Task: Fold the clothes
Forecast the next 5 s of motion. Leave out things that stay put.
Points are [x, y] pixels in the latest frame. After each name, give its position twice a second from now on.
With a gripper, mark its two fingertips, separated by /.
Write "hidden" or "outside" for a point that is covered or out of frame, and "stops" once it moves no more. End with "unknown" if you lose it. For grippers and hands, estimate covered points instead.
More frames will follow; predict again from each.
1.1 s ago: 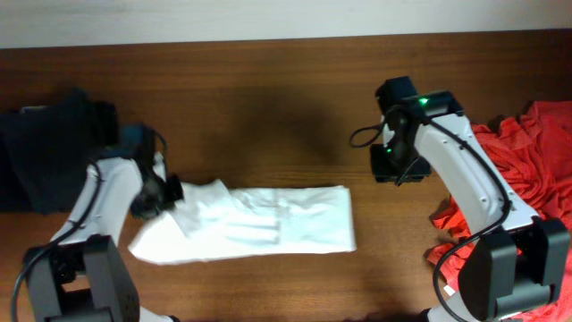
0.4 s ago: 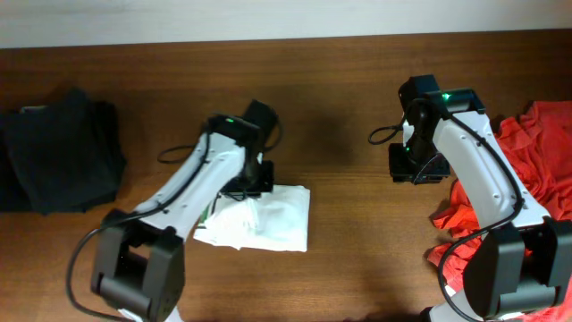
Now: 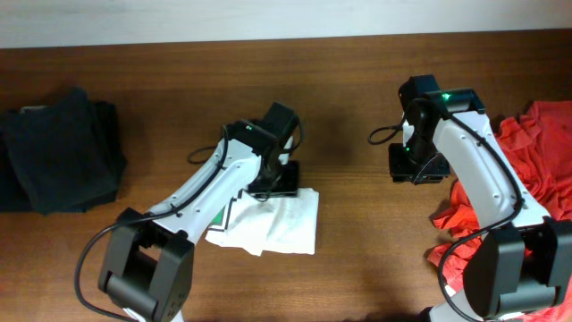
white T-shirt with green print: [265, 221] [266, 217] [264, 217] [265, 217] [268, 216] [296, 208] [308, 208] [226, 185] [112, 153] [54, 143] [50, 149]
robot's left gripper: [277, 195]/[296, 194] [207, 167]/[229, 158] [182, 183]/[208, 174] [185, 174]/[212, 165] [206, 198]/[234, 194] [217, 186]/[249, 181] [293, 191]/[306, 190] [209, 134]/[210, 134] [59, 116]/[60, 116] [4, 153]/[39, 129] [122, 109]/[168, 100]
robot's right gripper: [398, 181]/[416, 182] [328, 193]/[344, 189] [268, 232]/[275, 228] [307, 224]/[318, 220] [293, 250]/[305, 245] [349, 174]/[368, 171] [363, 166]/[386, 162] [396, 165]/[421, 162] [400, 165]/[425, 162] [400, 164]/[426, 162] [361, 160]/[403, 158]

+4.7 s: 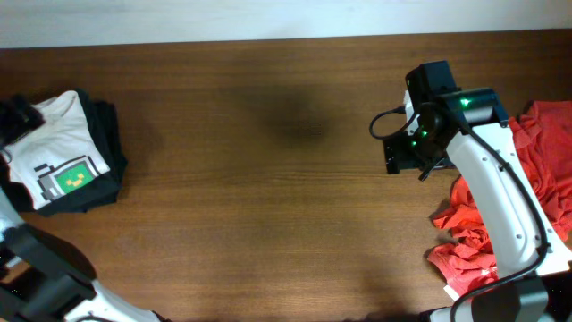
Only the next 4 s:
robot's left gripper: [3, 138]/[43, 111] [152, 149]/[198, 145] [139, 204]/[191, 203] [134, 257]/[189, 259] [135, 259]/[190, 261] [135, 259]/[190, 261] [135, 259]/[190, 261] [144, 197]/[196, 200] [154, 203]/[203, 207]
robot's right gripper: [392, 164]/[431, 161] [393, 182]/[435, 190] [404, 219]/[451, 216] [410, 226]/[460, 220] [407, 195]/[455, 190] [404, 196]/[449, 193] stops

